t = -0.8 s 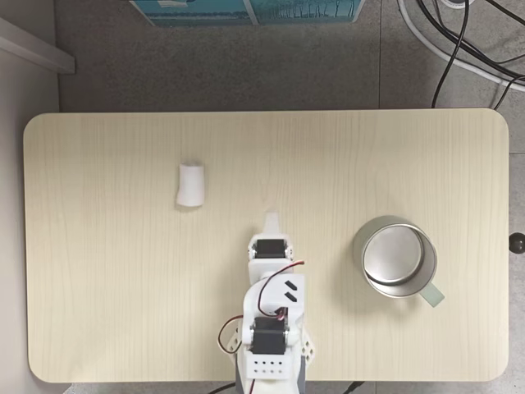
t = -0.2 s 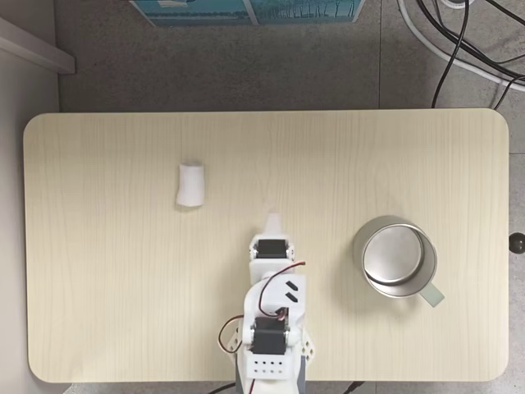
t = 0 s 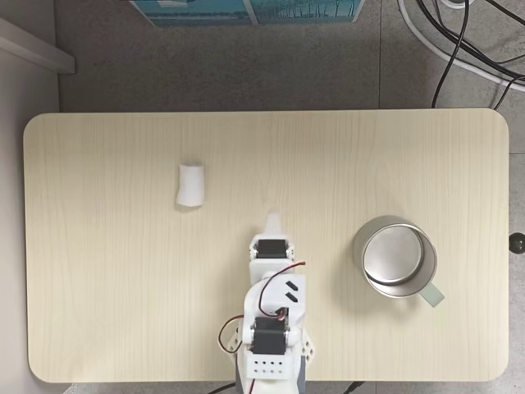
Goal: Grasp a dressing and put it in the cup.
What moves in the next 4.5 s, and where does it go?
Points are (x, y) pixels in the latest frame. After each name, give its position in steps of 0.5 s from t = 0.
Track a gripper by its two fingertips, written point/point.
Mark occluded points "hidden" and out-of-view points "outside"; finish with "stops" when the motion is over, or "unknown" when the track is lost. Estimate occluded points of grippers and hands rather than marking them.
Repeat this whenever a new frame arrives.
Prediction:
white gauze roll: (191, 185) (191, 185) (191, 185) hidden hidden hidden (225, 203) (349, 248) (395, 272) (398, 257)
white robot gripper: (273, 212)/(273, 215) (229, 196)/(232, 200) (191, 186)/(208, 192) (176, 186)/(208, 192) (182, 188)/(206, 190) (190, 192)/(206, 192) (218, 199)/(230, 206) (350, 237)/(347, 254) (398, 262)/(391, 279) (412, 242)/(396, 275)

